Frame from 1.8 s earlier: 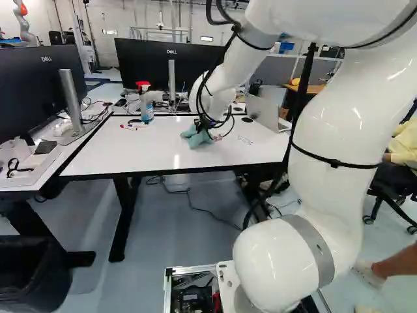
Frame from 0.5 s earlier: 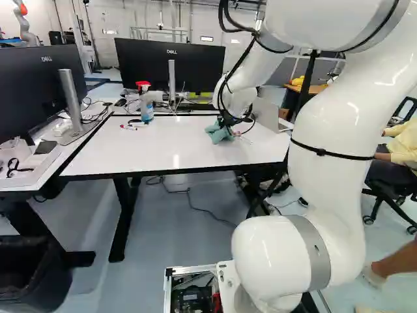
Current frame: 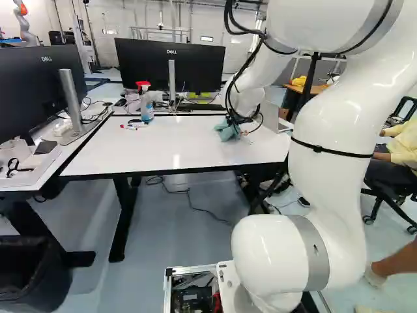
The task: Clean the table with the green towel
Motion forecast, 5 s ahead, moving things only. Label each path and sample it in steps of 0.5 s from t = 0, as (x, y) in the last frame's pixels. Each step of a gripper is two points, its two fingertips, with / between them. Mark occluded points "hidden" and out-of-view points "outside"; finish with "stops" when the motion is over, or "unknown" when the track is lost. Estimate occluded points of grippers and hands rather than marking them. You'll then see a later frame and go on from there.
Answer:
green towel: (227, 130) (234, 132) (235, 133) (235, 133) (235, 134) (236, 133) (240, 133) (247, 135) (252, 139) (247, 140) (239, 140)
robot's right gripper: (229, 126)/(232, 126) (237, 129)/(239, 129) (237, 130)/(239, 130) (237, 135)/(239, 135) (237, 135)/(239, 135) (236, 134)/(239, 134) (241, 133)/(244, 134) (249, 136)/(252, 136) (253, 141)/(256, 141) (249, 143)/(252, 143) (239, 142)/(242, 142)

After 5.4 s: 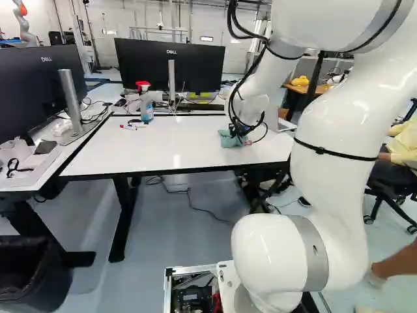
green towel: (232, 138) (230, 134) (238, 133) (246, 136) (247, 139) (241, 140) (236, 138) (235, 134) (234, 133) (230, 132) (223, 132)
robot's right gripper: (233, 139)/(235, 139) (232, 135)/(235, 135) (240, 134)/(243, 135) (248, 138)/(250, 138) (248, 142)/(251, 142) (240, 142)/(243, 142) (235, 138)/(238, 138) (238, 135)/(240, 135) (238, 132)/(241, 133) (231, 129)/(234, 129) (224, 129)/(227, 129)

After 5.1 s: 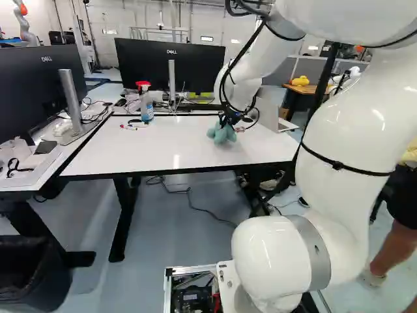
green towel: (222, 132) (220, 131) (219, 130) (226, 128) (233, 130) (235, 133) (236, 135) (237, 136) stops
robot's right gripper: (222, 129)/(225, 129) (218, 128)/(221, 128) (220, 127)/(222, 127) (227, 124)/(230, 124) (235, 126)/(238, 126) (238, 129)/(240, 130) (237, 131)/(240, 131) (237, 136)/(240, 136) (237, 139)/(240, 139) (237, 138)/(239, 138) (240, 136)/(243, 136)

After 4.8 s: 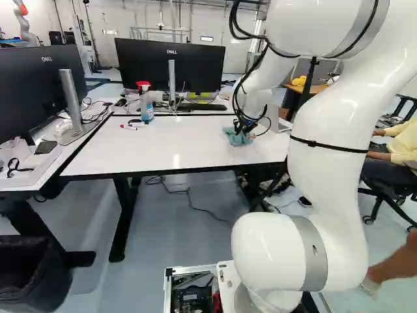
green towel: (238, 136) (244, 136) (243, 138) (239, 137) (238, 134) (244, 135) (242, 138) (240, 137) (237, 135) (231, 132) (227, 131)
robot's right gripper: (237, 136)/(240, 136) (245, 136)/(248, 137) (245, 140)/(248, 140) (237, 138)/(240, 138) (238, 134)/(241, 135) (245, 136)/(248, 136) (243, 139)/(246, 139) (239, 137)/(241, 138) (239, 133)/(242, 133) (233, 128)/(236, 128) (227, 127)/(230, 127)

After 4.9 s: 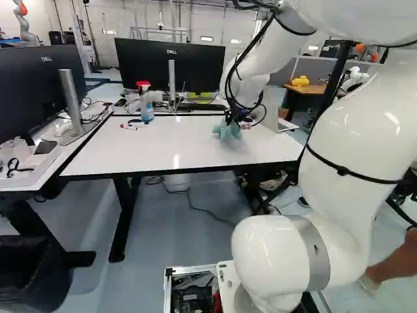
green towel: (227, 130) (225, 131) (222, 130) (212, 128) (202, 128) (192, 128) (184, 128) (173, 129) (163, 130) (162, 137) (164, 139)
robot's right gripper: (228, 126)/(231, 126) (227, 127)/(230, 127) (222, 126)/(225, 126) (213, 124)/(215, 124) (203, 124)/(206, 124) (193, 124)/(196, 124) (184, 124)/(186, 124) (174, 124)/(176, 124) (163, 125)/(166, 124) (159, 125)/(163, 124) (149, 125)/(173, 121)

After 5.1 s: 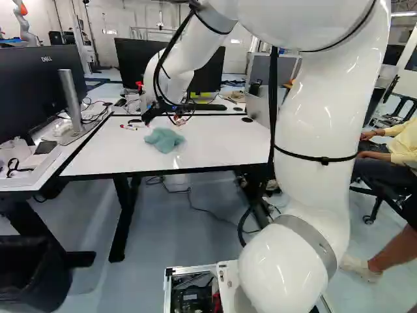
robot's right gripper: (148, 125)/(174, 120) (150, 125)/(176, 121) (157, 126)/(183, 121) (169, 127)/(194, 123) (185, 130)/(210, 128) (199, 135)/(225, 133) (208, 140)/(235, 139) (213, 142)/(241, 142) stops

